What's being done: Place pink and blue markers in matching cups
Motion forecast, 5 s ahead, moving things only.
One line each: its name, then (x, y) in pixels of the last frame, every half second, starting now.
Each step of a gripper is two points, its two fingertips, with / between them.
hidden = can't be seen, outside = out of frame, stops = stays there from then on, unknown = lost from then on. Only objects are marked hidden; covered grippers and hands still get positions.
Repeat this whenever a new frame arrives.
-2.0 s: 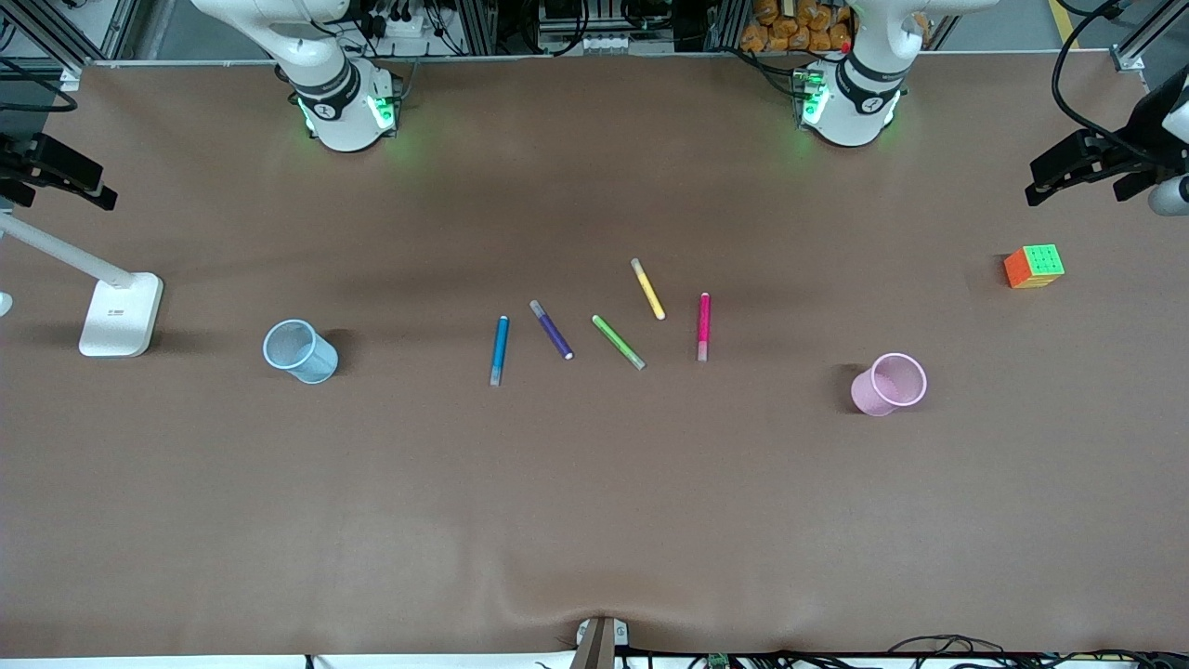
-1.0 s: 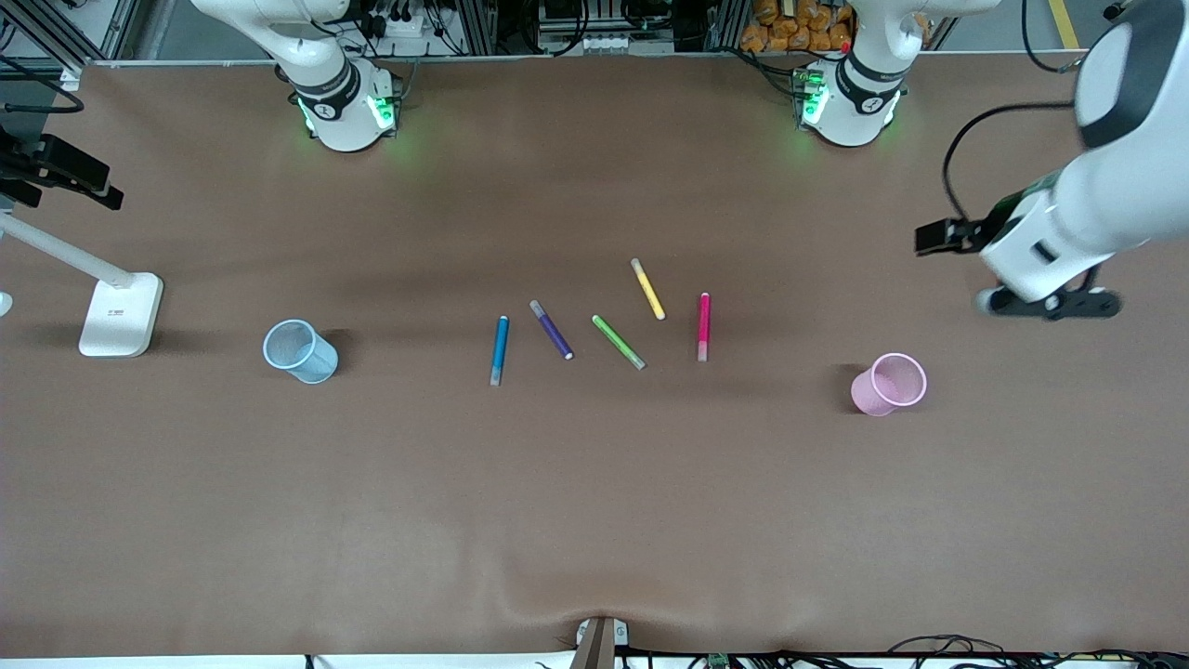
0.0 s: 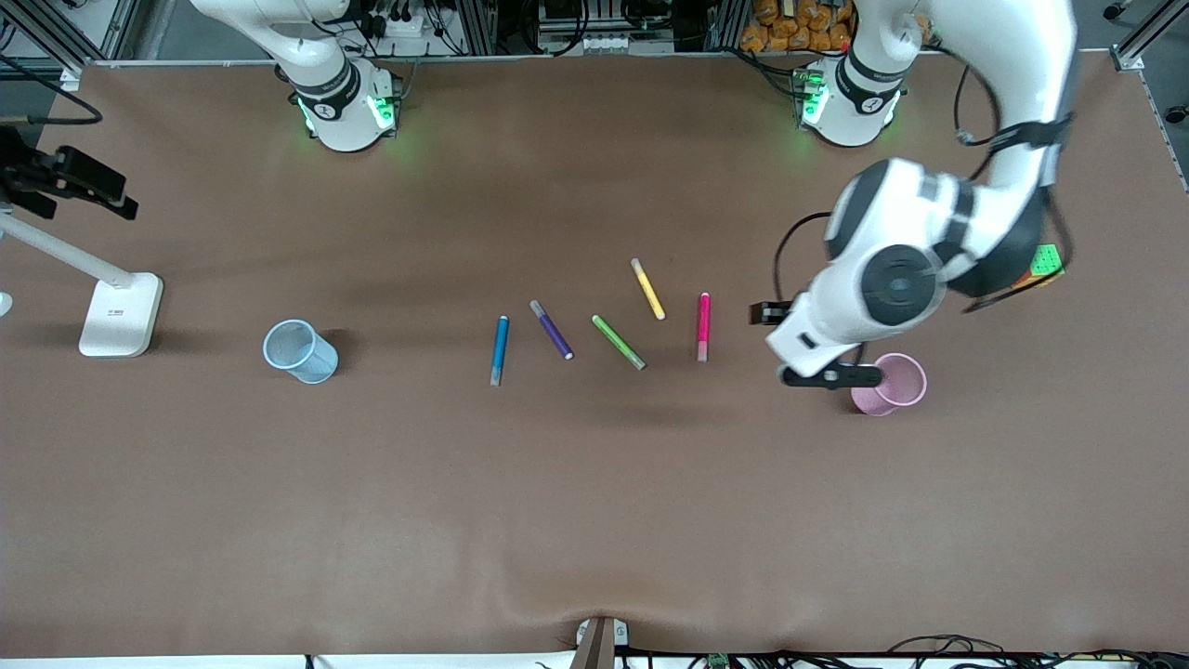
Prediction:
pink marker: (704, 327) (704, 327) (704, 327) (704, 327) hidden hidden (800, 347) (856, 351) (912, 354) (945, 360) (940, 370)
robot's left gripper: (764, 321)/(824, 321) (700, 331)/(752, 331) (694, 339)/(738, 339) (693, 344)/(721, 344) (699, 343)/(708, 343) (718, 357)/(728, 357) (802, 372)/(812, 370) (862, 376)/(873, 373) (932, 381)/(943, 378) (958, 378)/(969, 373) (955, 389)/(962, 380)
robot's right gripper: (58, 213)/(133, 213) (123, 258)/(191, 257) (232, 286)/(294, 277) (289, 317)/(348, 310) (366, 360)/(422, 354) (426, 383)/(477, 376) (469, 376)/(518, 368) (471, 368)/(518, 361) (469, 370)/(515, 363) (482, 373)/(508, 371) (490, 374)/(498, 373)

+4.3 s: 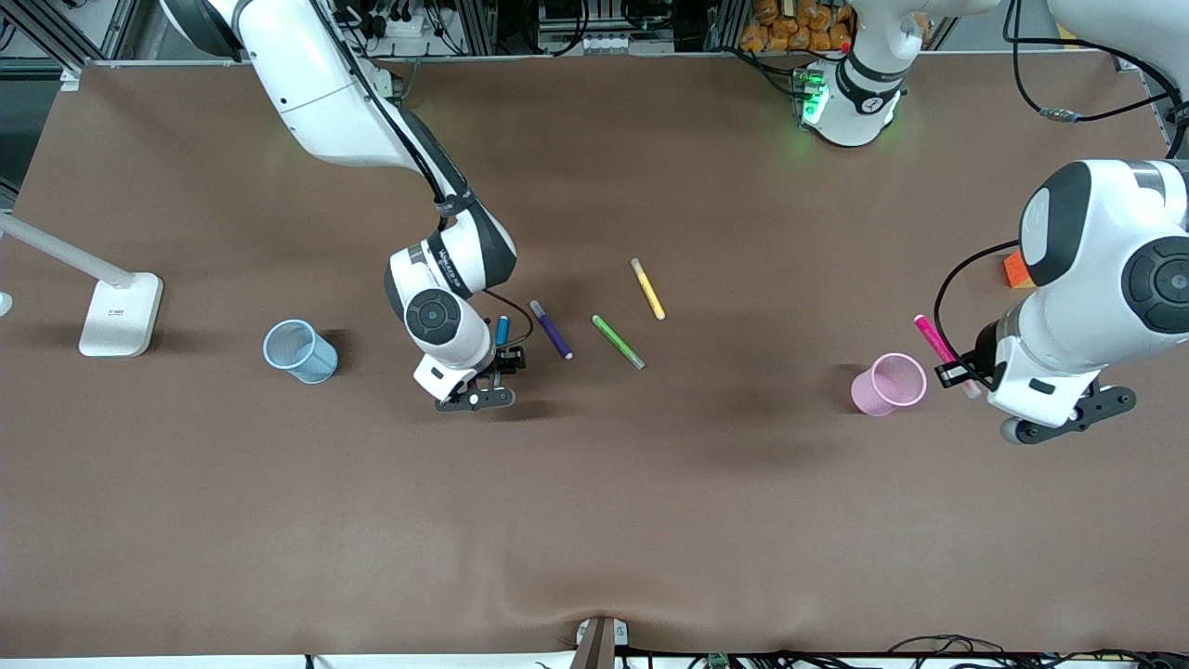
pink marker: (948, 357) (942, 366) (936, 376) (931, 385) hidden hidden hidden (903, 387) stops
blue marker: (500, 349) hidden hidden hidden hidden (348, 357) (305, 352) (285, 342) stops
robot's left gripper: (953, 377)/(964, 373) (962, 383)/(970, 375) (955, 397)/(961, 388) (955, 403)/(961, 394) (945, 405)/(949, 396) (921, 406)/(929, 390) (904, 423)/(932, 375) (911, 423)/(947, 376) (921, 413)/(965, 369) (983, 364)/(1044, 330) (1015, 303)/(1093, 285)
robot's right gripper: (473, 373)/(512, 369) (490, 373)/(498, 373) (492, 380)/(501, 379) (467, 397)/(475, 392) (444, 399)/(451, 390) (360, 372)/(366, 361) (314, 369)/(317, 358) (298, 351)/(300, 341) (299, 332)/(299, 322) stops

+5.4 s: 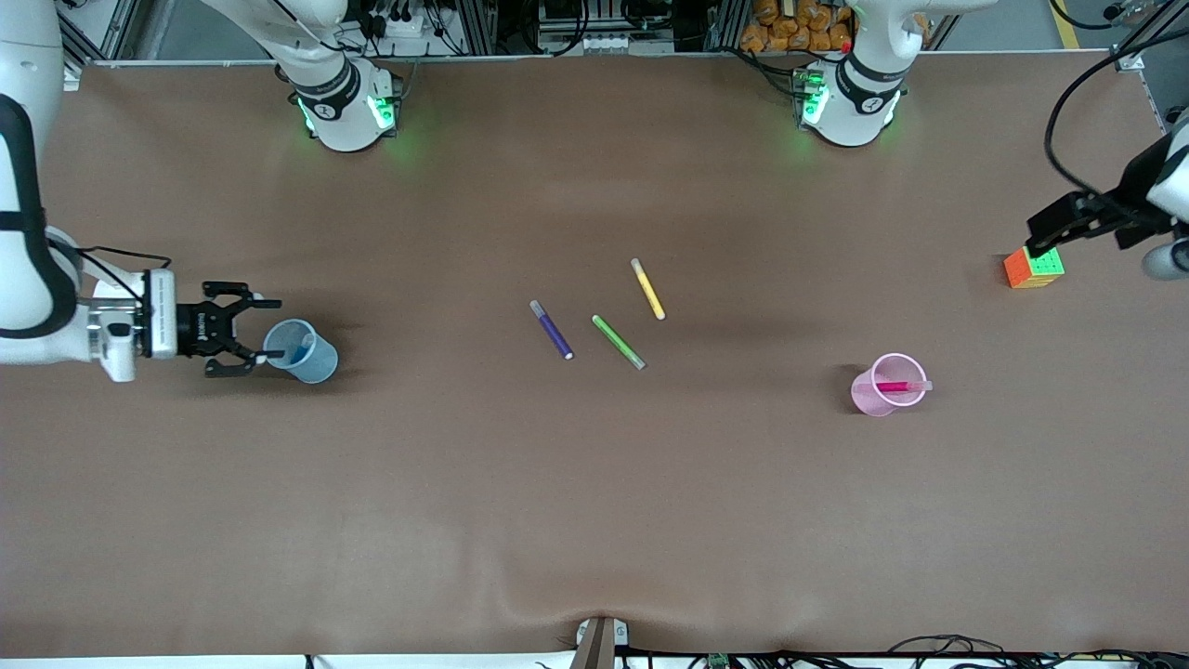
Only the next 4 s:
robot's left gripper: (1035, 255)/(1118, 246) (1040, 222)/(1123, 214) (1038, 213)/(1119, 205) (1035, 213)/(1116, 205) stops
robot's right gripper: (283, 351)/(280, 306) (222, 361)/(229, 298) (195, 357)/(222, 294) (155, 342)/(204, 290) (97, 296)/(166, 267) (104, 228)/(171, 223) (62, 189)/(135, 188) (52, 201)/(127, 202) (52, 202)/(128, 203)

